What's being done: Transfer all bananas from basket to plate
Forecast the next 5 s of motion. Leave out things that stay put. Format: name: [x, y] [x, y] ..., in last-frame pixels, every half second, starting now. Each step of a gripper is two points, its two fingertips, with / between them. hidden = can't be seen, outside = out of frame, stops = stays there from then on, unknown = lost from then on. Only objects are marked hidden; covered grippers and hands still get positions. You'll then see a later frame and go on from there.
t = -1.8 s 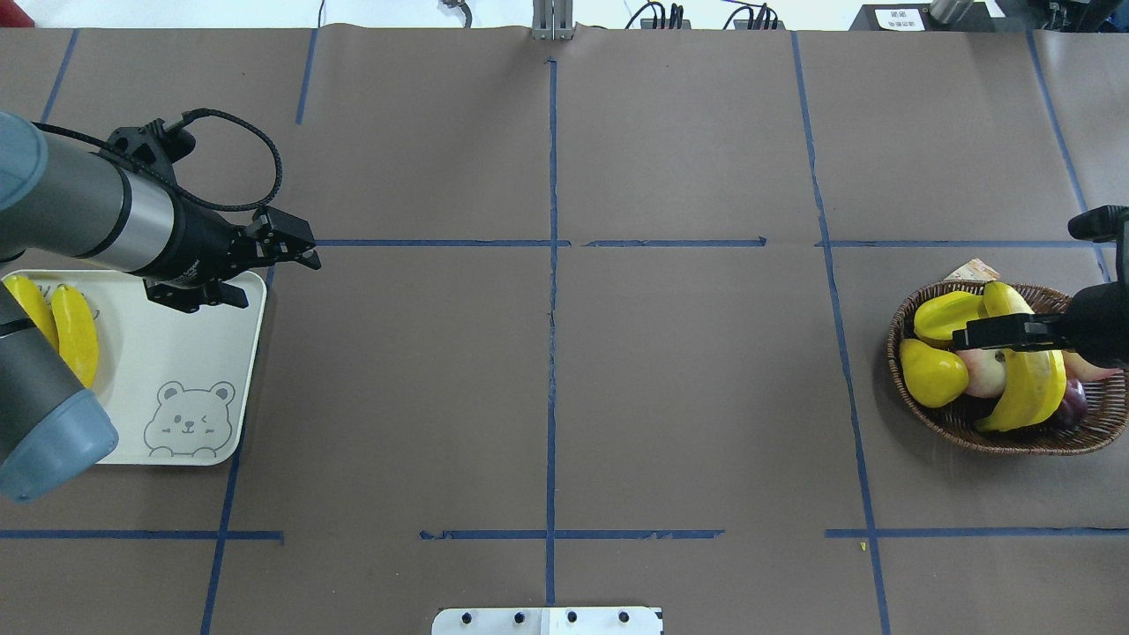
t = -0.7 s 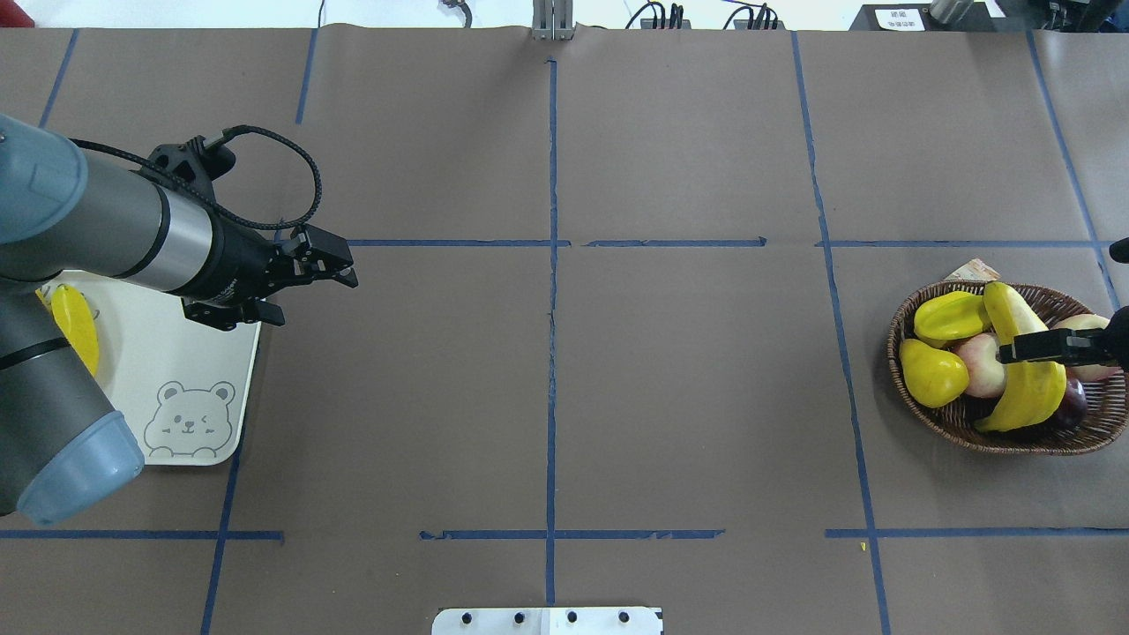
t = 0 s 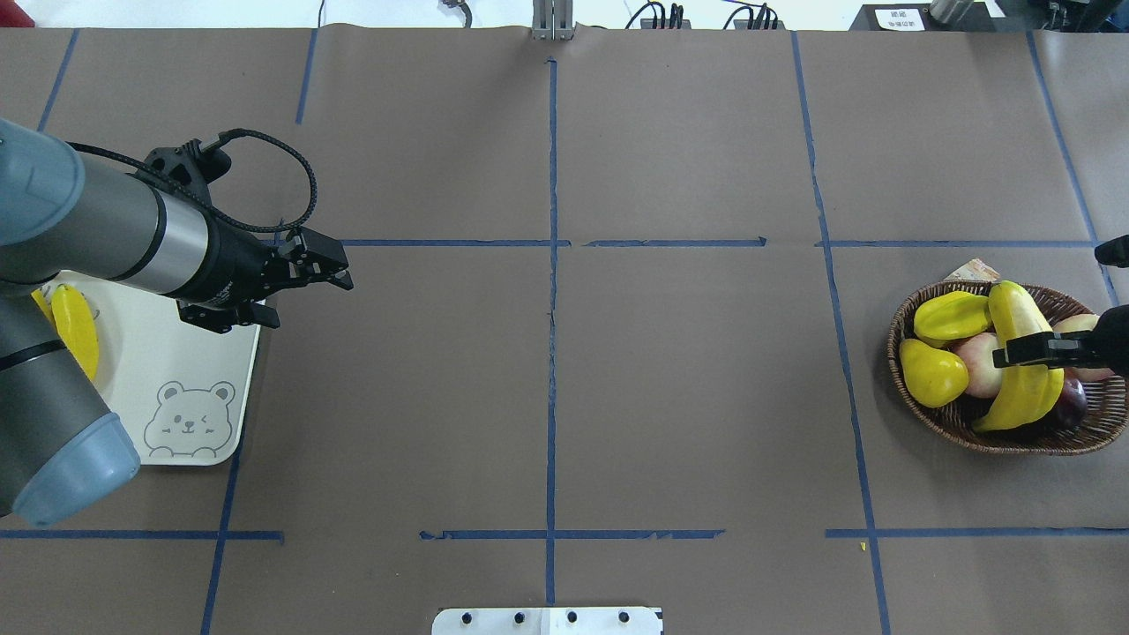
golden yellow banana: [1016, 356] [1008, 358] [1006, 328] [1004, 293] [917, 254] [730, 300] [582, 343] [531, 368] [511, 383] [510, 391] [502, 399]
robot's left gripper: [279, 317]/[346, 282] [278, 318]/[345, 283] [278, 318]/[345, 284] [282, 318]/[349, 284] [332, 319]/[398, 286] [417, 306]/[475, 263] [452, 311]/[510, 265] [460, 311]/[519, 266] [476, 342]/[536, 300] [485, 347]/[540, 310] [504, 339]/[526, 324]
robot's right gripper: [992, 359]/[1040, 361] [996, 363]/[1023, 364] [1015, 356]/[1040, 359] [1044, 310]/[1063, 315] [909, 246]/[927, 249] [696, 275]/[719, 278] [573, 352]/[599, 351] [515, 377]/[544, 373] [500, 381]/[529, 377] [498, 388]/[528, 384] [497, 398]/[532, 393]

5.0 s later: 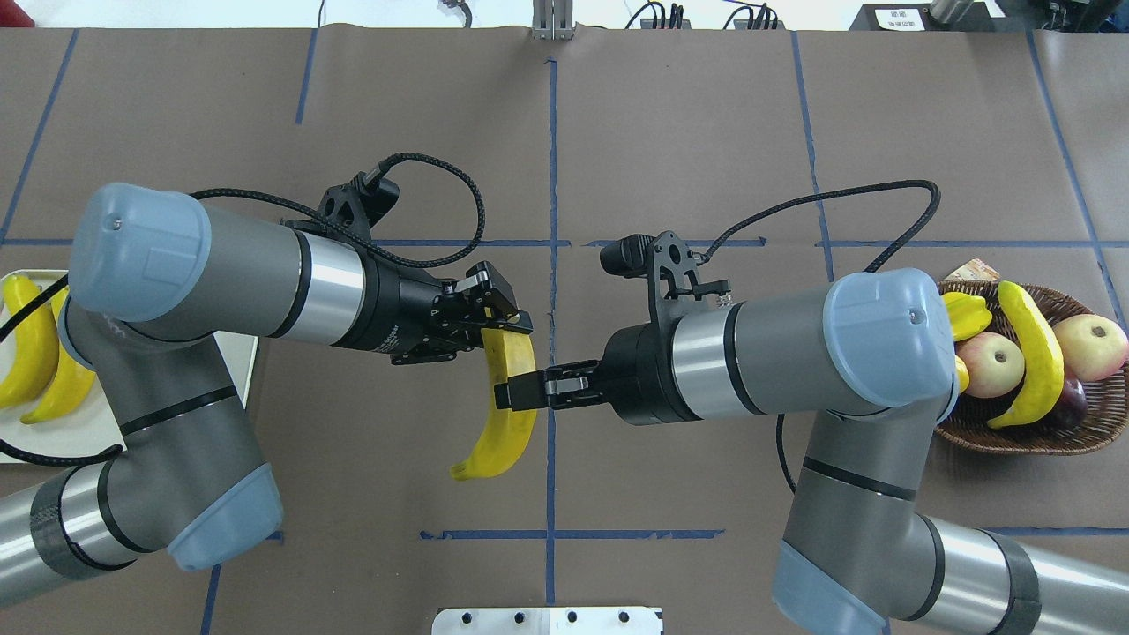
golden yellow banana: [503, 399] [500, 399] [438, 361] [272, 348] [174, 340] [129, 336] [122, 340] stops
robot's left gripper: [504, 339]/[527, 324] [501, 340]/[523, 325] [437, 312]/[460, 298] [268, 298]/[292, 291] [177, 310]/[202, 304] [129, 296]/[155, 292] [104, 297]/[159, 290] [119, 283]/[191, 274] [218, 270]/[284, 245] [271, 265]/[336, 235] [340, 290]/[405, 258]
robot's right gripper: [498, 397]/[531, 392] [491, 402]/[559, 392] [519, 380]/[589, 375] [567, 334]/[637, 336] [594, 314]/[663, 318] [596, 311]/[665, 315] [593, 308]/[662, 313] [644, 307]/[711, 314] [827, 315]/[892, 327] [974, 333]/[1032, 339] [1036, 345]/[1087, 355]

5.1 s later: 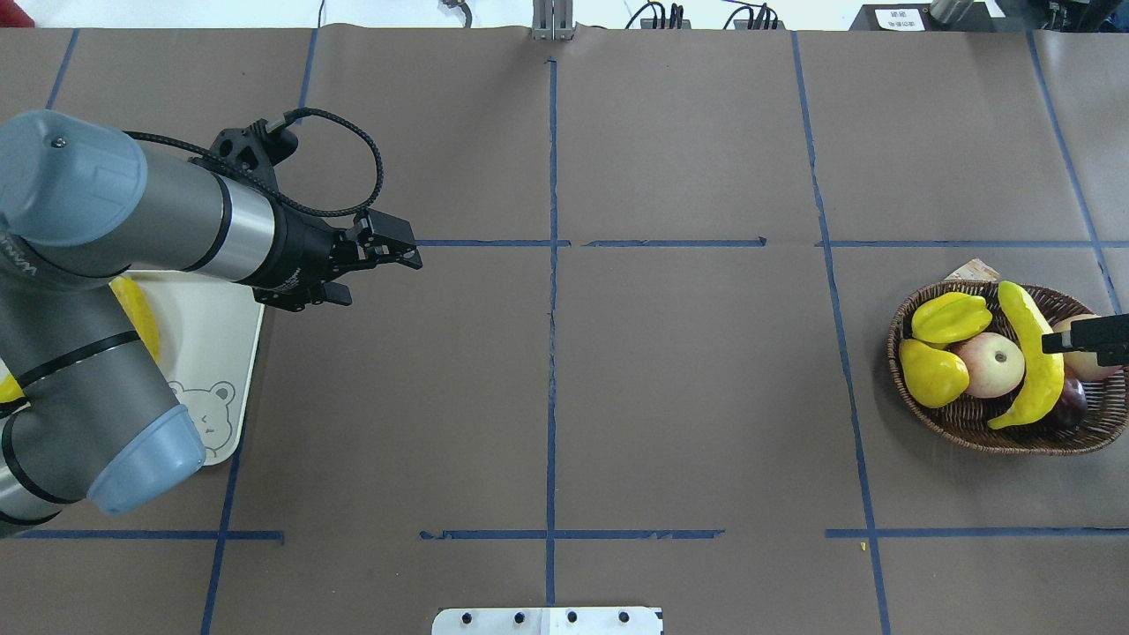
bright yellow banana: [1034, 356] [1034, 356] [1034, 356] [1034, 356] [1034, 351] [1028, 297] [948, 251] [727, 246] [607, 309] [541, 356] [526, 354]
robot's left gripper: [349, 293]/[413, 260] [359, 297]/[423, 263] [362, 295]/[426, 261] [363, 295]/[427, 260] [361, 297]/[425, 261] [362, 297]/[426, 262] [368, 296]/[432, 260] [405, 291]/[467, 250] [428, 295]/[488, 252] [438, 294]/[498, 251] [465, 303]/[526, 262]
robot's right gripper: [1041, 345]/[1092, 356] [1033, 353]/[1085, 364] [1020, 366]/[1073, 375] [1021, 371]/[1067, 379] [1024, 372]/[1044, 375] [1062, 329]/[1079, 335] [942, 251]/[957, 254] [714, 267]/[732, 267] [597, 344]/[618, 340] [533, 396]/[556, 389] [508, 392]/[533, 386]

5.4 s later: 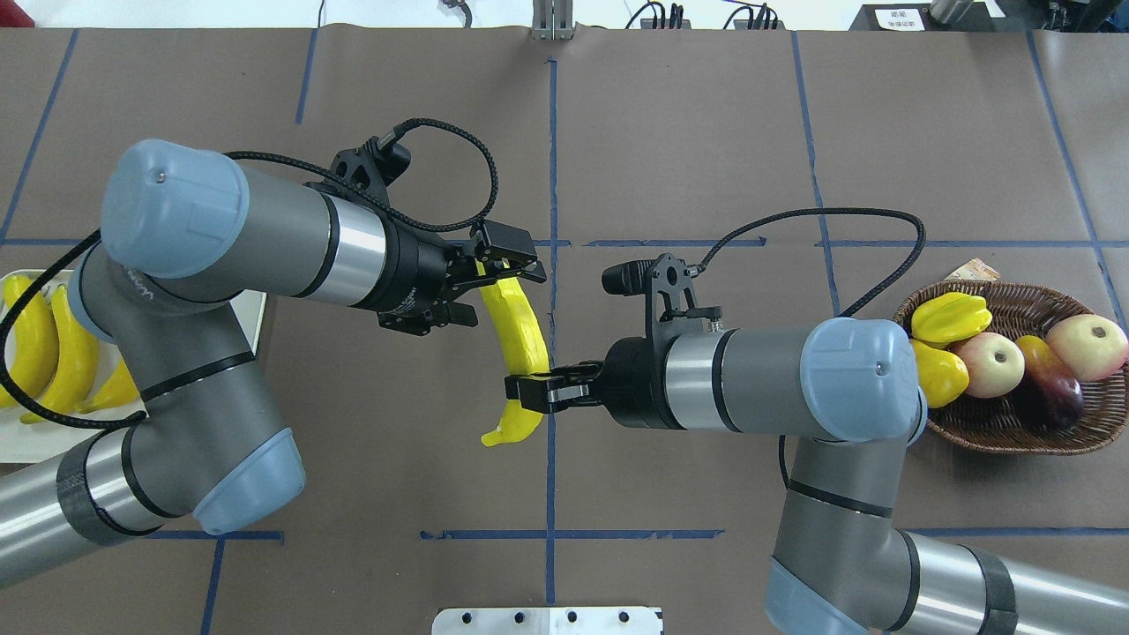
bright yellow banana: [517, 351] [519, 351] [521, 353] [520, 355] [506, 348] [455, 328] [324, 309] [215, 339] [179, 357] stops
robot's left gripper: [476, 314]/[539, 274] [481, 324]/[544, 285] [488, 334]/[547, 299] [507, 332]/[532, 318] [506, 331]/[530, 318] [449, 307]/[473, 294] [314, 280]/[341, 270] [204, 316]/[232, 307] [170, 332]/[199, 323] [147, 332]/[220, 307] [116, 268]/[194, 244]
robot's right gripper: [508, 387]/[532, 381] [509, 385]/[533, 379] [511, 384]/[535, 378] [514, 383]/[548, 375] [507, 385]/[571, 370] [520, 384]/[591, 370] [575, 348]/[651, 342] [604, 329]/[679, 326] [606, 327]/[682, 324] [624, 311]/[700, 309] [814, 217]/[889, 202]

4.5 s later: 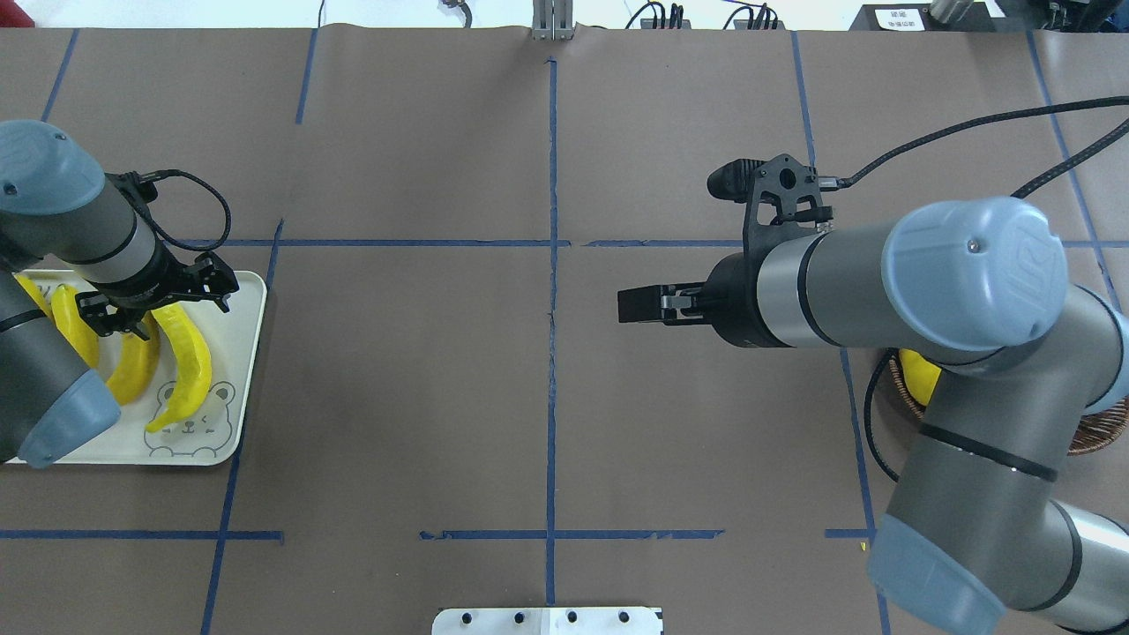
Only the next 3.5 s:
robot's left gripper: [147, 330]/[220, 305] [111, 263]/[189, 240] outside/[45, 217] outside outside outside stops
robot's right gripper: [629, 307]/[705, 306] [828, 211]/[904, 195] [1107, 155]/outside outside outside outside outside outside

